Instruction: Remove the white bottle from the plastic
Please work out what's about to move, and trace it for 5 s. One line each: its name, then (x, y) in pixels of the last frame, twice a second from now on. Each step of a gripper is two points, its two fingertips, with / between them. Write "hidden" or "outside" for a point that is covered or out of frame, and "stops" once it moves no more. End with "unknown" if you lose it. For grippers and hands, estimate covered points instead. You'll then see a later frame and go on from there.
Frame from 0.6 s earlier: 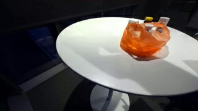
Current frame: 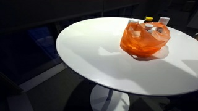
white bottle with orange label: (146, 35) (146, 35) (146, 35) (146, 35) (146, 35) (146, 35) (146, 35) (146, 34) (147, 25) (151, 9) (159, 0)
black robot gripper: outside outside outside (155, 10)/(165, 8) (154, 15)/(165, 12) (151, 20)/(161, 17) (147, 26)/(156, 22) (146, 27)/(152, 24) (148, 18)/(152, 16) (151, 3)/(155, 2) outside

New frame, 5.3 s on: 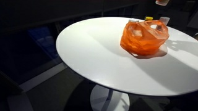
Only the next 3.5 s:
white bottle with orange label: (164, 0) (168, 2) (168, 11) (163, 19) (158, 25) (157, 26) stops
black robot gripper: outside outside (169, 5)/(173, 4) (165, 12)/(168, 11) (159, 19)/(163, 17) (156, 17)/(166, 16) (155, 12)/(167, 10) outside

